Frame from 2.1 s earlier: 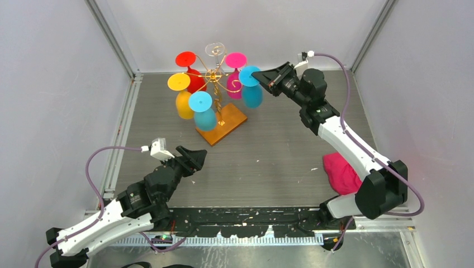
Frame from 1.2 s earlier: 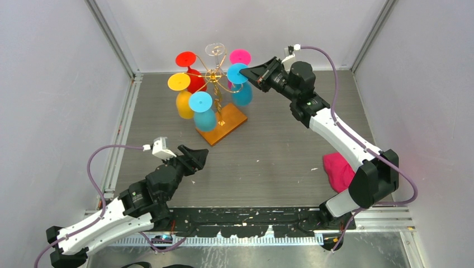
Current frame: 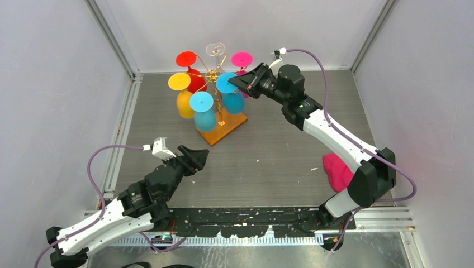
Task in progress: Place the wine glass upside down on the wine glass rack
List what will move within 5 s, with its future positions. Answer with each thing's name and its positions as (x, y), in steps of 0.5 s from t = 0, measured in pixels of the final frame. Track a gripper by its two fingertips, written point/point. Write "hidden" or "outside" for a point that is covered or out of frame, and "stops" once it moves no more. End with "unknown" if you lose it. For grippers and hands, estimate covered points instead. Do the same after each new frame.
blue wine glass: (231, 93) (235, 94) (239, 95) (242, 97) (241, 98) stops
robot's left gripper: (196, 154)/(207, 150) (197, 155)/(208, 150) (197, 155)/(208, 150) (197, 155)/(208, 150) (198, 155)/(209, 151) (196, 156)/(208, 151) (196, 157)/(209, 153) (196, 156)/(211, 152) (181, 146)/(199, 144) (162, 138)/(183, 136) (163, 103)/(186, 102)
robot's right gripper: (230, 81)/(231, 81) (234, 82)/(234, 82) (238, 85)/(238, 85) (242, 82)/(242, 83) (242, 79)/(245, 83) (243, 78)/(248, 84) (245, 78)/(250, 85) (263, 78)/(271, 84) (294, 83)/(309, 89) (301, 92)/(318, 99) (300, 91)/(318, 99)

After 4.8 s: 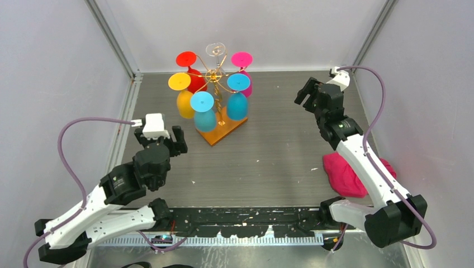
robot's left gripper: (161, 131)/(183, 130) (164, 81)/(188, 80) (130, 52)/(151, 45) (140, 93)/(155, 85) (142, 105)/(157, 96) (146, 120)/(162, 111) (144, 122)/(162, 111) (148, 123)/(165, 112) (150, 118)/(168, 110) (148, 117)/(167, 111) (147, 114)/(166, 108)
robot's right gripper: (301, 92)/(318, 99) (300, 91)/(318, 99) (300, 85)/(320, 94) (305, 74)/(325, 83) (305, 74)/(323, 83) (302, 70)/(320, 79) (303, 73)/(320, 83) (304, 75)/(321, 86) (304, 77)/(321, 87) (302, 81)/(319, 90) (301, 82)/(318, 91)

